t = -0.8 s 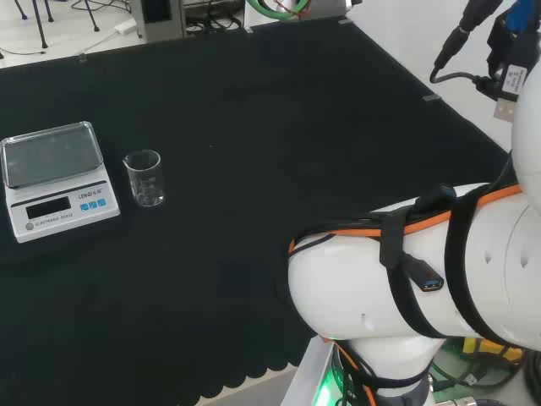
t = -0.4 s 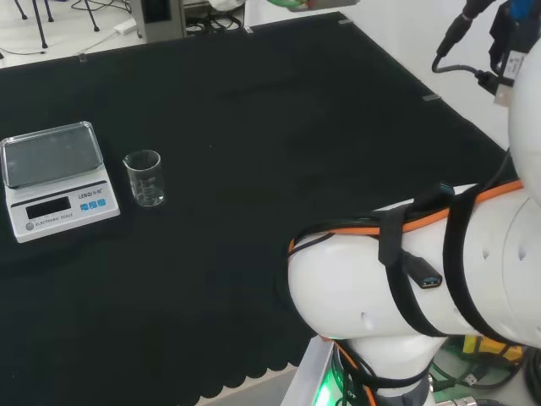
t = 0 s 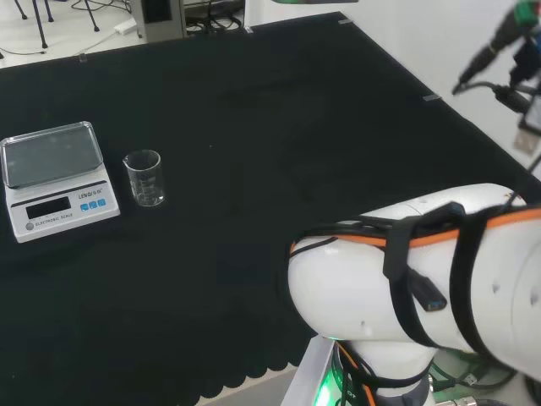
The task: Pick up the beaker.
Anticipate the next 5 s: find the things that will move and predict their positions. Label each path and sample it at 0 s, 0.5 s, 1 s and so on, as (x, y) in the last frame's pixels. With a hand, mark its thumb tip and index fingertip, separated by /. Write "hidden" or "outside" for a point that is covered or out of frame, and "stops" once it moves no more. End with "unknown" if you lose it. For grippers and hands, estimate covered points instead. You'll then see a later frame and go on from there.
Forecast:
robot hand: outside outside (173, 74)/(221, 41) (161, 117)/(201, 78) (145, 132)/(180, 91) (130, 148)/(164, 106) (121, 161)/(155, 117) (118, 165)/(155, 121) (112, 191)/(146, 147) (140, 195)/(145, 163) (136, 193)/(142, 161)

